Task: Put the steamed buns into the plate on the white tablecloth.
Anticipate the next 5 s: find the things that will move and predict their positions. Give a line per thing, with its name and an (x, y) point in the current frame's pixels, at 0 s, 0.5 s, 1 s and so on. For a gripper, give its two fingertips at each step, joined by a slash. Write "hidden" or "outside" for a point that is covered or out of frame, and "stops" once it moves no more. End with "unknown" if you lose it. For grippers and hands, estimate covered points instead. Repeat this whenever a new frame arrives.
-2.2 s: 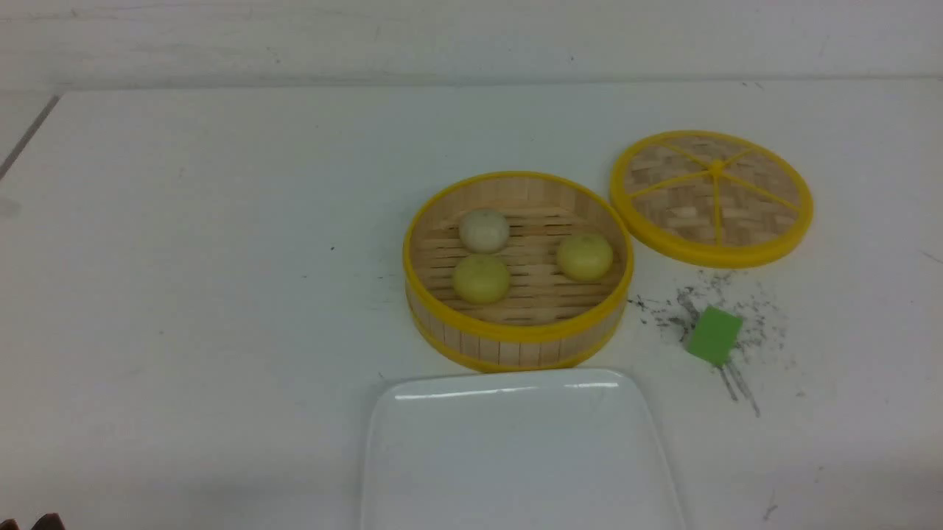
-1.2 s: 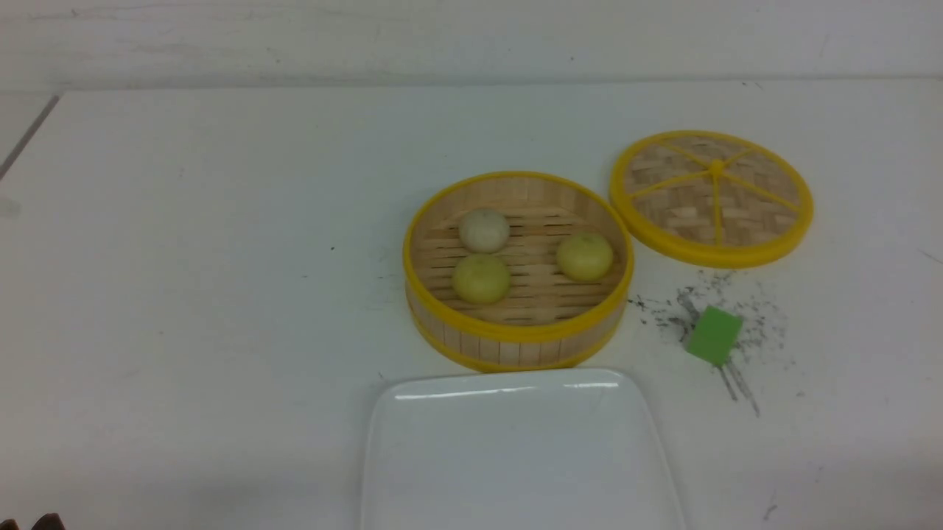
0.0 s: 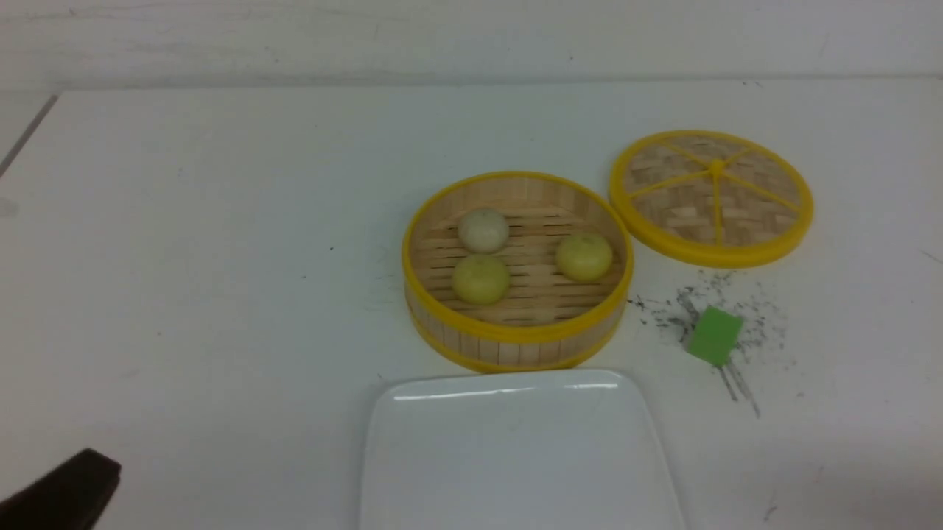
yellow steamed bun: (585, 256) (585, 256) (585, 256) (585, 256) (586, 257) (590, 260) (595, 339) (594, 428) (572, 476) (563, 486) (563, 486)
robot's left gripper: (97, 476)/(98, 468) (126, 493)/(126, 493) (188, 450)/(218, 445) (204, 449)/(267, 431) (209, 441)/(272, 423) (210, 437)/(272, 418) (211, 408)/(272, 389) (212, 399)/(272, 380) (203, 400)/(264, 384) (225, 389)/(241, 384) (286, 291)/(287, 291)
robot's right gripper: outside outside (761, 484)/(768, 486) (612, 324)/(637, 324) (561, 223)/(607, 216) (572, 239)/(582, 236) (636, 165)/(640, 164) (569, 401)/(576, 396) (534, 440)/(576, 408) (925, 317)/(929, 314) outside

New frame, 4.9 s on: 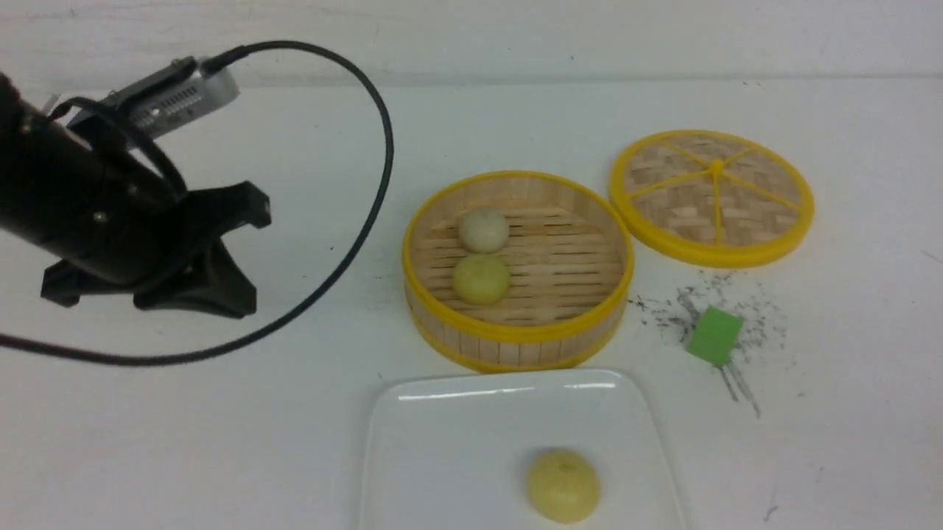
yellow steamed bun: (482, 278) (482, 278) (477, 281) (482, 258) (520, 135) (518, 309) (487, 467) (489, 492) stops
robot's left gripper: (250, 304)/(250, 304) (432, 260)/(458, 258) (479, 268)/(530, 271) (482, 285)/(494, 286) (522, 130)/(524, 130) (502, 358)/(506, 359) (478, 483)/(498, 489) (492, 357)/(540, 366) (505, 210)/(505, 210) (473, 218)/(508, 217) (489, 224)/(508, 223)

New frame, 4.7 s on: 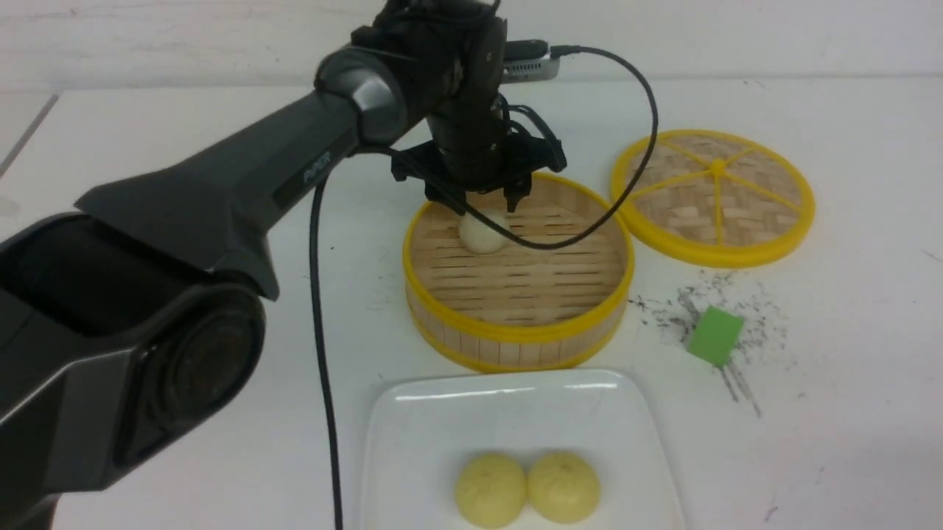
white steamed bun: (483, 230) (501, 211) (487, 99) hidden (457, 529) hidden hidden hidden hidden hidden hidden
robot's left gripper: (472, 206)/(517, 204) (499, 194)/(501, 194) outside (452, 478)/(457, 480) (461, 506)/(474, 511) (454, 446)/(523, 469) (448, 339)/(450, 340) (445, 337)/(445, 337) (445, 338)/(445, 338) (445, 339)/(447, 340) (434, 325)/(437, 326)

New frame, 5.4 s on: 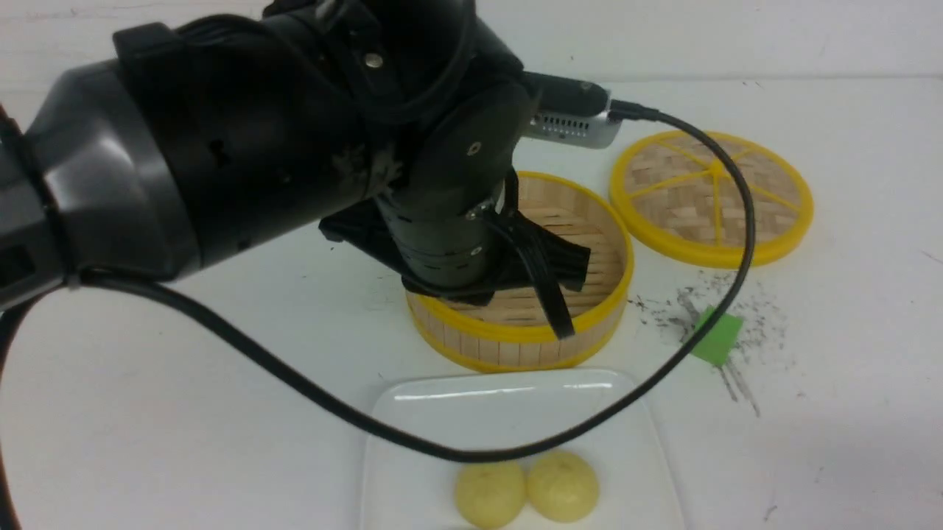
robot's left gripper: (465, 286)/(469, 287) (388, 204)/(392, 205) (236, 190)/(241, 192) (203, 245)/(208, 247) (222, 255)/(227, 257) (146, 414)/(152, 416) (230, 427)/(235, 427) (219, 412)/(227, 414) (90, 471)/(101, 472) outside outside

